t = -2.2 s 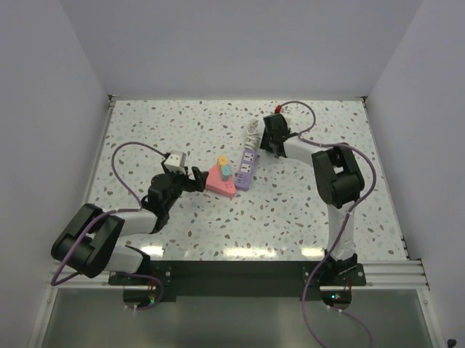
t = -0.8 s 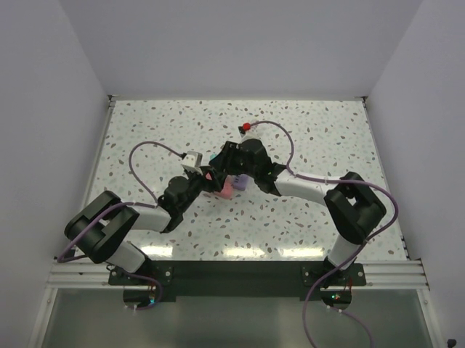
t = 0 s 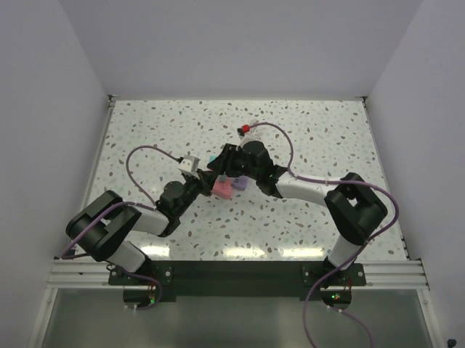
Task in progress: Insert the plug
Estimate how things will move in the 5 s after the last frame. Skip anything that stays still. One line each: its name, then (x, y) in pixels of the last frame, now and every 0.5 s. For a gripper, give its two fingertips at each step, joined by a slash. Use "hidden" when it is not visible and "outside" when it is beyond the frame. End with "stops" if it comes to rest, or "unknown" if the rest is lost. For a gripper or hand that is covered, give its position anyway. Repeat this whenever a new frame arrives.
teal plug: (214, 160) hidden (225, 172) (221, 170) (230, 177) (234, 186) (235, 187) (235, 186) (238, 175) (240, 168) (232, 177)
robot's left gripper: (218, 171)/(218, 172) (223, 174)/(223, 174) (225, 177)/(226, 178) (222, 175)/(222, 175) (228, 183)/(229, 184) (234, 195)/(235, 195) (234, 195)/(234, 196) (234, 195)/(234, 196) (227, 175)/(236, 194) (201, 159)/(220, 170) (186, 164)/(208, 169)
robot's right gripper: (208, 166)/(216, 166) (210, 164)/(222, 163) (219, 158)/(233, 156) (222, 163)/(236, 160) (239, 169)/(248, 158) (240, 186)/(242, 171) (238, 194)/(238, 183) (237, 191)/(237, 185) (237, 179)/(240, 174) (243, 165)/(248, 161) (231, 180)/(237, 178)

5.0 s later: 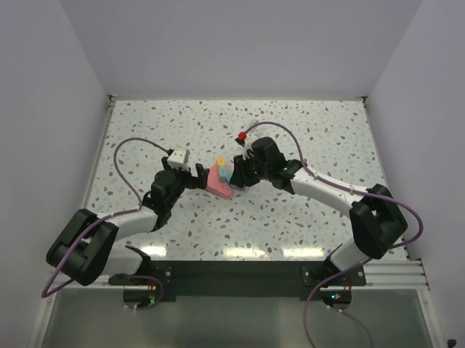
teal plug: (232, 178) (229, 181) (226, 178) (226, 178) (226, 178) (225, 178) (225, 178) (225, 178) (225, 177) stops
robot's left gripper: (186, 164)/(208, 169) (190, 164)/(209, 168) (192, 164)/(210, 169) (195, 166)/(211, 170) (198, 169)/(211, 172) (201, 171)/(211, 173) stops
robot's right gripper: (231, 181)/(236, 179) (228, 184)/(233, 182) (225, 183)/(231, 181) (225, 182)/(231, 180) (223, 183)/(229, 181) (223, 183)/(229, 181) (225, 183)/(231, 181) (226, 183)/(232, 182) (224, 182)/(230, 181) stops

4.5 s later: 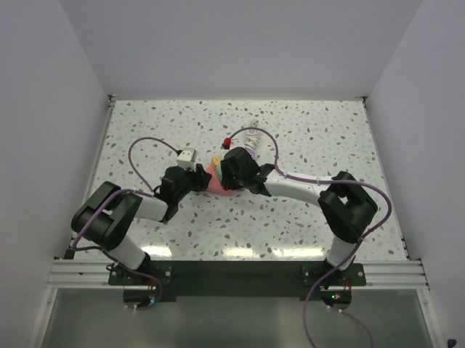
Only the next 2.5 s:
robot's left gripper: (203, 173)/(211, 175) (201, 172)/(209, 174) (194, 171)/(213, 174) (174, 163)/(198, 163) (165, 166)/(189, 163) (163, 165)/(187, 161)
robot's right gripper: (224, 183)/(230, 181) (221, 181)/(227, 180) (223, 179)/(229, 178) (224, 169)/(245, 161) (271, 147)/(297, 145) (290, 151)/(316, 153)

